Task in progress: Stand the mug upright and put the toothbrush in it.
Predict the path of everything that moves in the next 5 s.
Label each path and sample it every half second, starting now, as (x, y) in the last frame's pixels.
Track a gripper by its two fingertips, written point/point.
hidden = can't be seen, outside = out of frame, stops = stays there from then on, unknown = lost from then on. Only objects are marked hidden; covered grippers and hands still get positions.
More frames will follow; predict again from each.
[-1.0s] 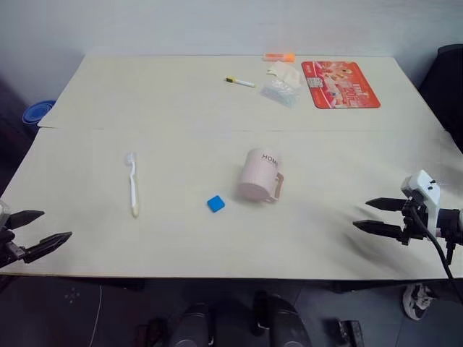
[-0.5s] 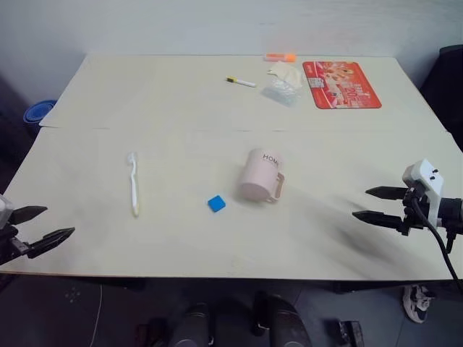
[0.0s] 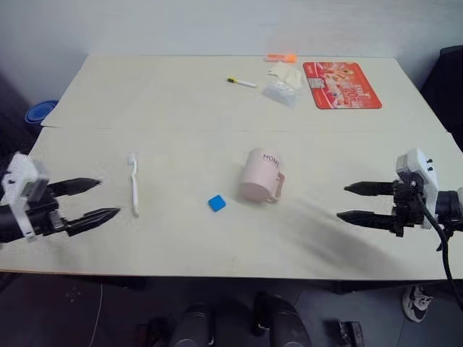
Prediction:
blue block: (216, 203) (216, 203) (216, 203) (161, 150) (100, 181) (64, 200) hidden hidden hidden (48, 212) (48, 212)
pink mug: (260, 175) (260, 175) (260, 175) (260, 175) (260, 175) (259, 175) (251, 173) (243, 172) (245, 171) (241, 160) (226, 163)
white toothbrush: (133, 184) (133, 184) (133, 184) (133, 184) (131, 185) (130, 185) hidden hidden hidden hidden (117, 191)
left gripper: (101, 181)/(121, 210) (204, 194)/(217, 221) (216, 192)/(229, 209) (162, 145)/(173, 150) (102, 178)/(115, 180) (64, 200)/(85, 205) (118, 194)/(131, 217) (173, 189)/(176, 229) (185, 189)/(185, 232) (184, 186)/(186, 227) (180, 168)/(188, 206)
right gripper: (344, 188)/(336, 215) (294, 191)/(287, 226) (294, 184)/(283, 218) (292, 179)/(281, 212) (281, 182)/(276, 218) (273, 182)/(272, 218) (266, 180)/(265, 200) (259, 177)/(258, 183) (261, 171)/(260, 175) (256, 149)/(256, 153) (246, 141)/(243, 144)

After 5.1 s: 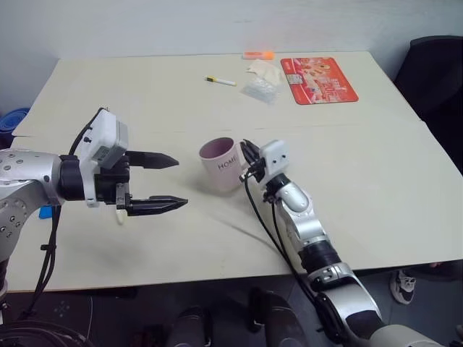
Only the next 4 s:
blue block: (48, 212) (48, 212) (52, 208) hidden hidden (63, 200) stops
pink mug: (222, 165) (226, 172) (231, 173) (239, 172) stops
white toothbrush: (117, 191) (117, 191) (122, 188) (130, 184) (136, 162) (170, 52) (246, 87) (248, 143) (247, 150)
left gripper: (179, 163)/(189, 201) (179, 163)/(190, 198) (124, 155)/(149, 170) (134, 172)/(146, 176) (138, 152)/(141, 155) (169, 41)/(174, 42) (245, 78)/(253, 79) (229, 112)/(245, 123) (157, 129)/(174, 163)
right gripper: (244, 140)/(240, 142) (261, 154)/(242, 172) (294, 157)/(281, 188) (268, 137)/(263, 181) (276, 130)/(265, 169) (293, 124)/(276, 155) (308, 125)/(286, 153) (314, 130)/(293, 158) (331, 145)/(318, 175)

